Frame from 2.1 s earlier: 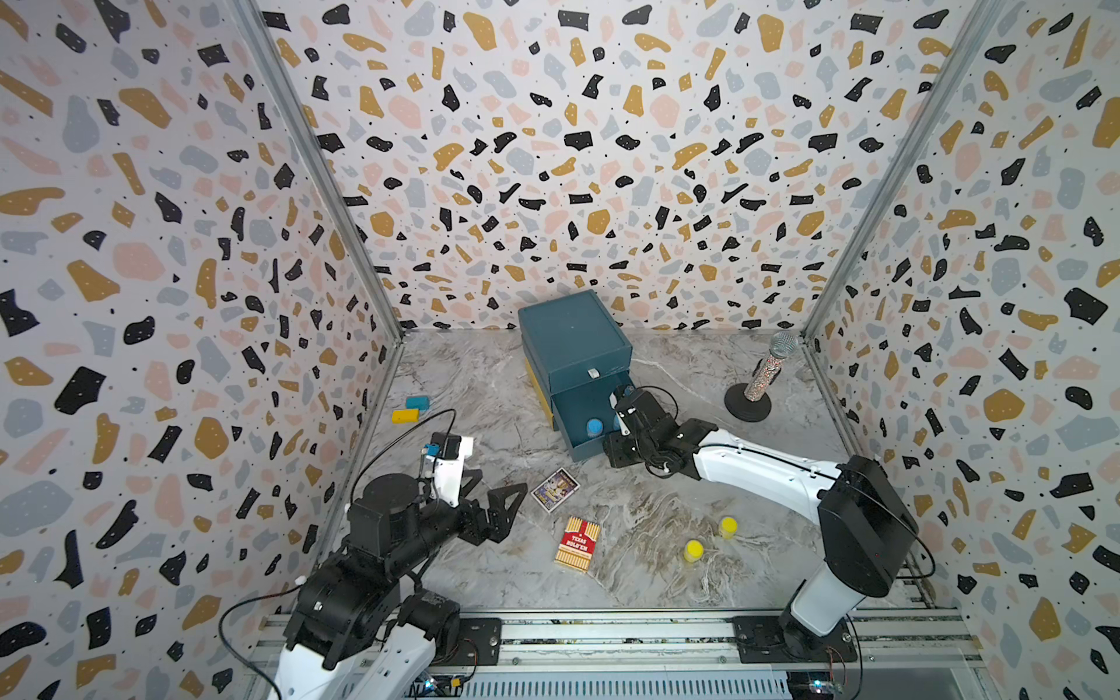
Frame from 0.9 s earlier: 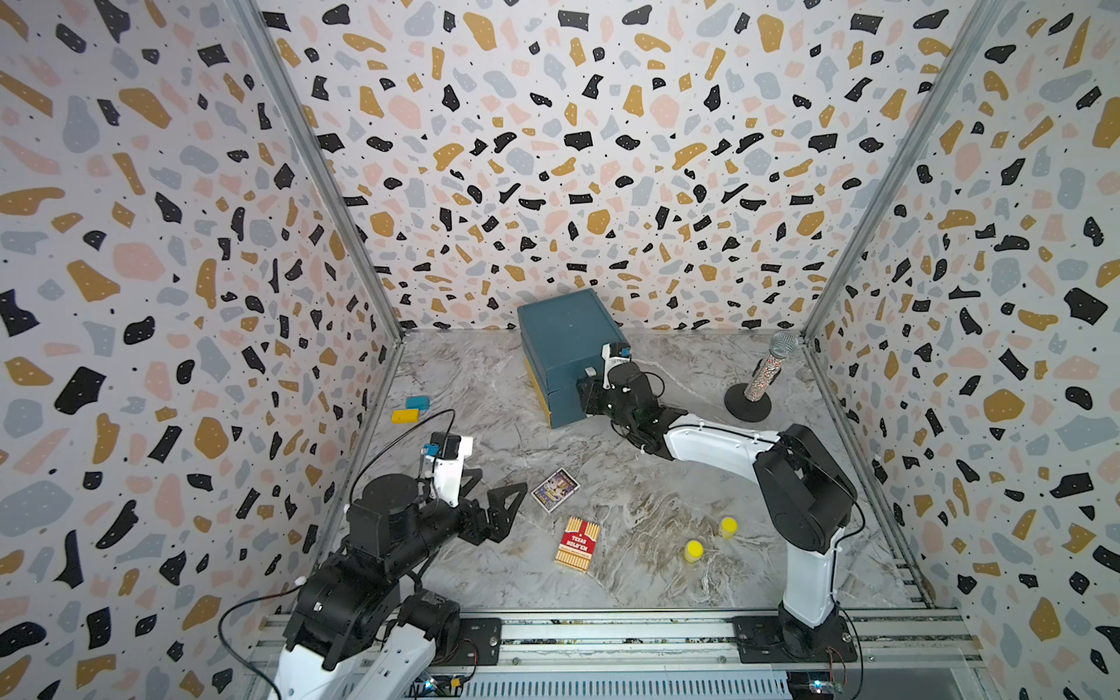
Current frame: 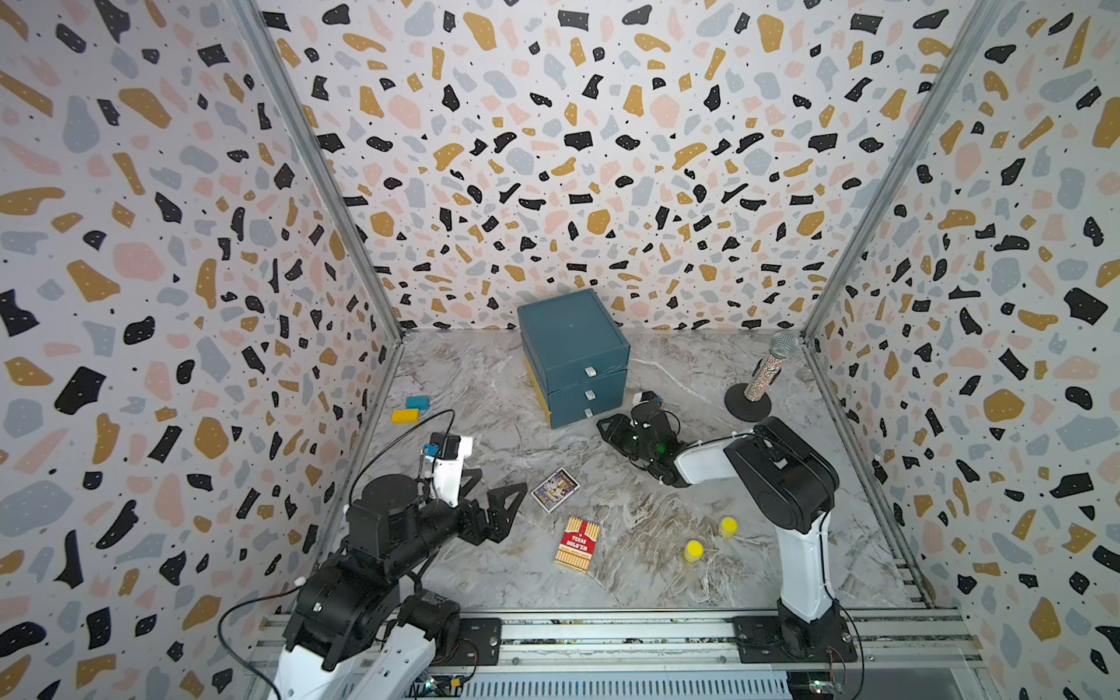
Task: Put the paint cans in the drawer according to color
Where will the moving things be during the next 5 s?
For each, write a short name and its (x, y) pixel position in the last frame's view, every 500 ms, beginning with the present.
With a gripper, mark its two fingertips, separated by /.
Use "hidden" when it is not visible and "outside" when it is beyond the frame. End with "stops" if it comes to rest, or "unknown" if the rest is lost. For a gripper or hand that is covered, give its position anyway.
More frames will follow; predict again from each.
teal drawer: (576, 383) (576, 383) (576, 383) (577, 386) (584, 400) (596, 419) (602, 429) stops
right gripper: (597, 427)/(604, 418) (588, 418)/(594, 411) (586, 415)/(591, 410) (588, 418)/(593, 414) (596, 431)/(601, 426) (608, 450)/(613, 447) (617, 462)/(623, 458) (640, 470)/(649, 460) (710, 502)/(722, 488) (714, 530)/(735, 523) (712, 524)/(731, 516)

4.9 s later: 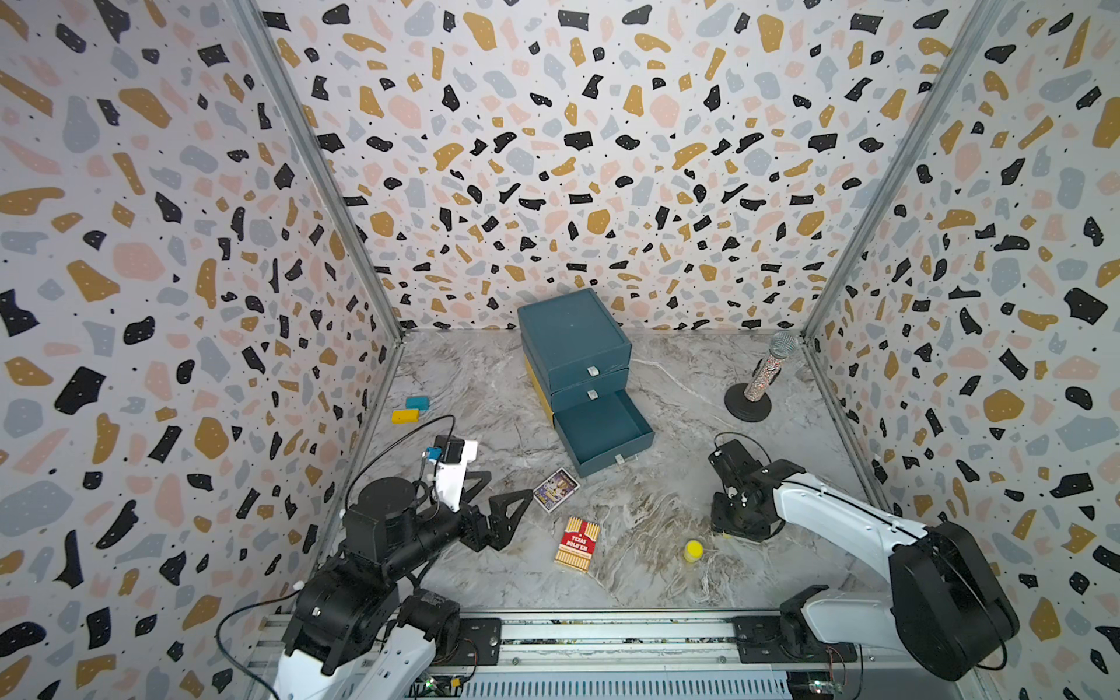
right gripper: (716, 530)/(735, 523) (688, 480)/(703, 471) (619, 429)/(635, 422) (616, 436)/(632, 429) (618, 436)/(637, 429) (667, 520)/(684, 508) (684, 560)/(700, 542) (683, 555)/(698, 542) (631, 483)/(646, 473) (600, 450)/(615, 441) (593, 452)/(611, 443)

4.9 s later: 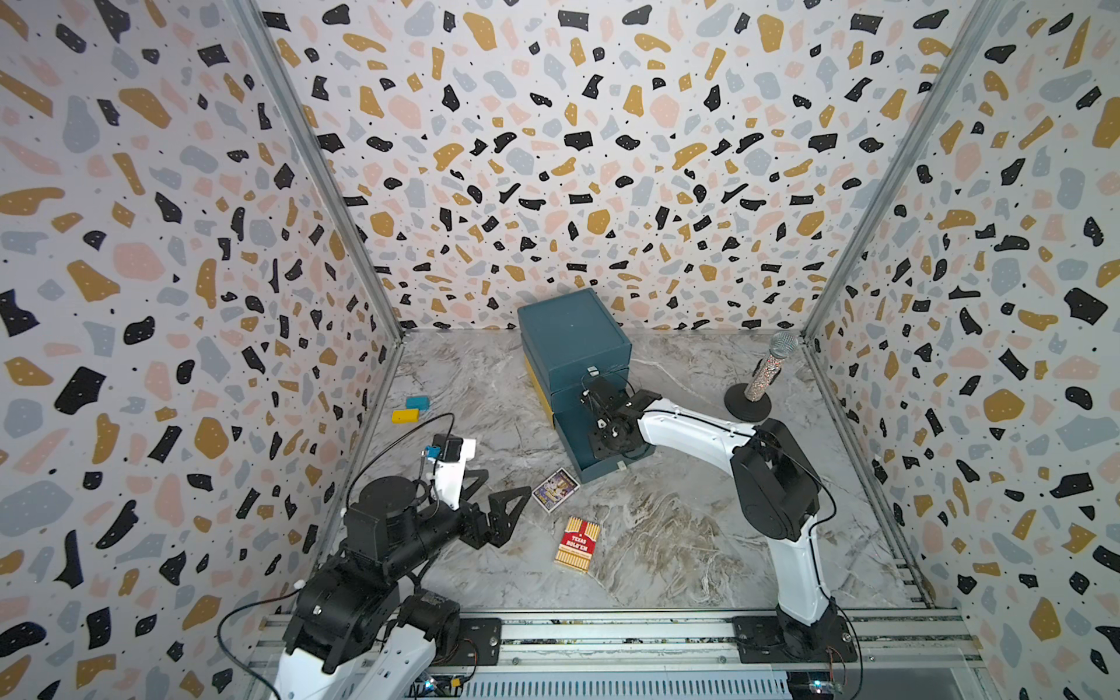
teal drawer: (604, 432) (604, 434) (604, 434) (604, 434) (597, 423) (584, 400) (577, 387) stops
yellow paint can: hidden hidden hidden (627, 436) (620, 427) (607, 405) hidden hidden hidden hidden hidden
yellow paint can: hidden hidden (605, 448) (605, 448) (598, 437) (585, 414) hidden hidden hidden hidden hidden
left gripper: (488, 473)/(532, 490) (488, 473)/(532, 490) (488, 473)/(532, 490) (488, 473)/(532, 490) (488, 473)/(532, 490) (488, 473)/(532, 490) (488, 473)/(532, 490) (487, 469)/(532, 486) (467, 464)/(516, 469) (448, 439)/(498, 442) (453, 439)/(506, 447)
right gripper: (593, 452)/(611, 443) (591, 452)/(613, 443) (616, 439)/(630, 425) (616, 461)/(624, 452) (608, 457)/(613, 450) (596, 431)/(601, 425) (589, 418)/(594, 413) (591, 420)/(597, 411) (646, 423)/(656, 402) (716, 442)/(762, 440) (731, 445)/(792, 444)

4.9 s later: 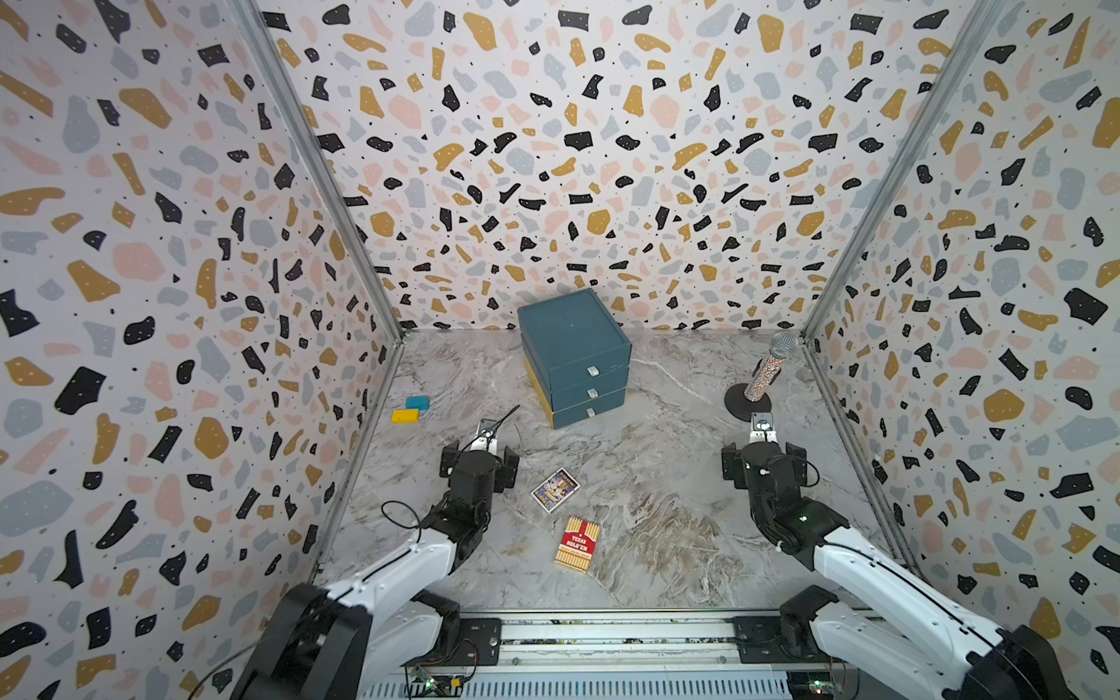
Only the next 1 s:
left gripper: (455, 439)/(509, 448) (445, 439)/(495, 441) (437, 438)/(489, 436)

